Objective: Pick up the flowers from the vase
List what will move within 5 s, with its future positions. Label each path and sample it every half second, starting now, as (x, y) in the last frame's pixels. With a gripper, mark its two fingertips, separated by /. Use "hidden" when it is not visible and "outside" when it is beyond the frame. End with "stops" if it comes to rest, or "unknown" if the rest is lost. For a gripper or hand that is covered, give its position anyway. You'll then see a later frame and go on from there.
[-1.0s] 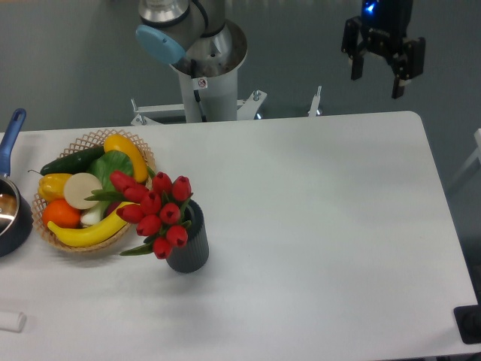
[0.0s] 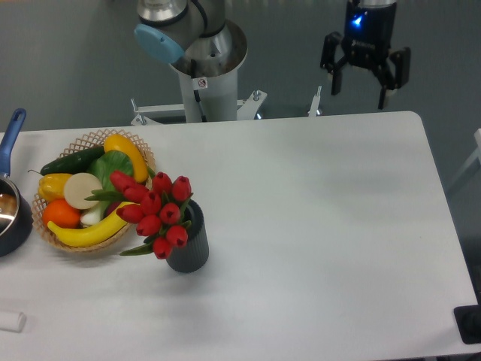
gripper: (379, 107)/(335, 93) (358, 127)/(313, 116) (317, 163)/(273, 147) (286, 183)/(244, 163) (236, 198)/(199, 171) (208, 209)/(175, 179) (197, 222)/(166, 190) (190, 231)/(159, 198) (181, 233)/(154, 205) (175, 230)/(158, 213) (175, 228)/(159, 212)

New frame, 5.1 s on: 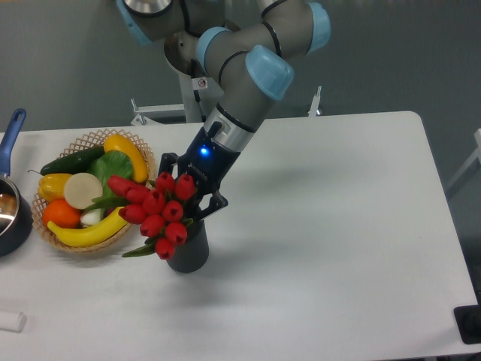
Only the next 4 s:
red tulip bouquet: (156, 214) (162, 198) (173, 177) (186, 158) (200, 138) (213, 128) (252, 124) (308, 141) (341, 159)
gripper: (174, 227)/(158, 212) (177, 215)/(158, 199) (183, 199)/(163, 183) (197, 179)/(175, 163) (211, 164)/(188, 149) (215, 156)/(191, 141) (246, 147)/(221, 132) (324, 177)/(297, 164) (350, 189)/(323, 177)

